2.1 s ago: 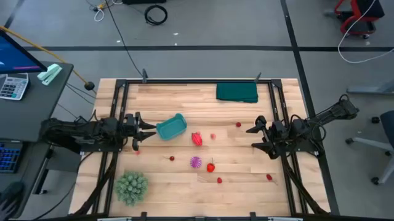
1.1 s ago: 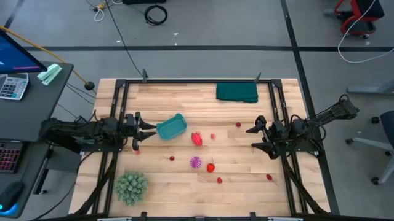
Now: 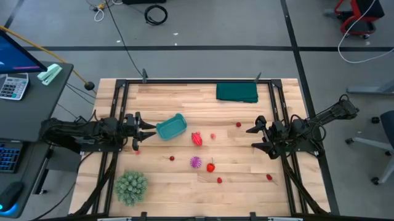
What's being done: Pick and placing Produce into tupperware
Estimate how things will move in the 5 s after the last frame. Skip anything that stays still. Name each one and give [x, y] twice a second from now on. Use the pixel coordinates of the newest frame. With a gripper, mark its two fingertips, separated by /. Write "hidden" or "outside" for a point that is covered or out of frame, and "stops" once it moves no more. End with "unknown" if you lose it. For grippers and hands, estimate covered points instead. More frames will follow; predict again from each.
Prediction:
robot's left gripper: [156, 127]/[156, 133] [156, 127]/[156, 133] [156, 127]/[156, 133] [156, 127]/[156, 133] [156, 126]/[156, 130] [148, 125]/[146, 130] [158, 143]/[157, 147] [172, 162]/[172, 164] [179, 153]/[179, 154] [163, 155]/[163, 160] [161, 153]/[163, 158]

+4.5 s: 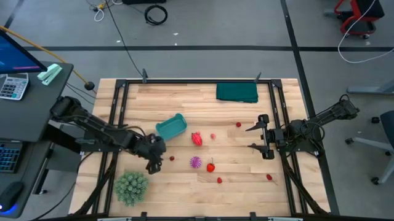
dark red cherry: [172, 158] [172, 158] [172, 158] [172, 158] [180, 155] hidden hidden [175, 130] stops
robot's left gripper: [163, 155]/[163, 160] [161, 153]/[163, 158] [163, 155]/[165, 160] [165, 156]/[166, 160] [172, 158]/[172, 158] [166, 126]/[167, 126] [160, 129]/[161, 130] [157, 128]/[159, 131] [146, 135]/[149, 140] [132, 144]/[138, 147] [137, 154]/[140, 156]

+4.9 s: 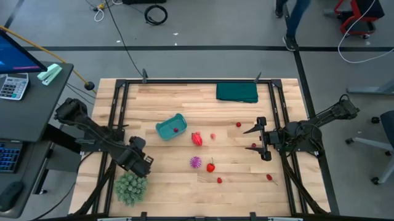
pink raspberry: hidden hidden hidden hidden [163, 134] hidden hidden [171, 133] stops
robot's left gripper: [137, 153]/[140, 155] [133, 151]/[140, 155] [132, 150]/[139, 153] [140, 151]/[143, 153] [163, 134]/[166, 136] [169, 128]/[172, 130] [167, 129]/[171, 132] [180, 119]/[184, 124] [194, 107]/[197, 114] stops
robot's right gripper: [245, 148]/[243, 134] [245, 148]/[243, 134] [245, 148]/[243, 134] [245, 148]/[243, 134] [245, 148]/[244, 133] [245, 147]/[244, 133] [245, 147]/[244, 133] [246, 149]/[243, 135] [244, 150]/[241, 139] [241, 132]/[245, 122] [240, 128]/[245, 118]

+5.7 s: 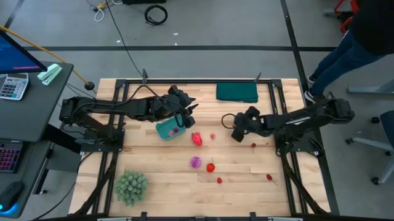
robot's left gripper: [195, 99]/[198, 104] [195, 97]/[197, 102] [196, 96]/[199, 100] [194, 81]/[196, 83] [177, 68]/[178, 69] [173, 70]/[174, 71] [173, 70]/[174, 71] [172, 72]/[173, 73] stops
robot's right gripper: [233, 126]/[239, 117] [230, 125]/[235, 117] [233, 120]/[233, 120] [211, 110]/[211, 110] [178, 118]/[178, 118] [171, 126]/[171, 126] [178, 128]/[179, 124] [225, 134]/[226, 130] [253, 154]/[257, 152] [253, 152]/[257, 150] [253, 150]/[256, 148]

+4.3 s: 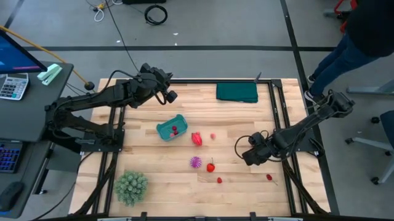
dark red cherry: hidden hidden hidden hidden [209, 117] [194, 123] [179, 128] [170, 131] stops
robot's right gripper: [251, 154]/[255, 152] [253, 151]/[257, 149] [251, 150]/[254, 148] [238, 144]/[239, 143] [208, 115]/[208, 115] [180, 119]/[180, 119] [175, 126]/[175, 124] [185, 125]/[185, 123] [232, 138]/[232, 135] [252, 166]/[252, 164] [262, 179]/[264, 174]

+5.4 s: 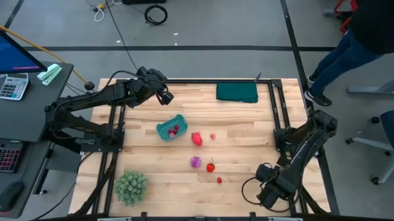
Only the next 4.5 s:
oblong red fruit with stem: hidden hidden hidden hidden hidden hidden hidden [175, 124] [170, 129] [165, 130]
robot's left gripper: [166, 78]/[167, 79] [166, 78]/[167, 79] [165, 78]/[166, 79] [165, 78]/[166, 79] [165, 78]/[166, 79] [165, 79]/[166, 79] [164, 75]/[165, 76] [161, 77]/[161, 78] [160, 78]/[161, 79] [168, 88]/[168, 88]
robot's right gripper: [275, 181]/[278, 174] [272, 179]/[276, 173] [271, 182]/[275, 177] [272, 183]/[275, 178] [264, 176]/[264, 176] [215, 144]/[215, 144] [182, 121]/[182, 121] [174, 127]/[174, 127] [175, 128]/[175, 127] [185, 130]/[185, 124]

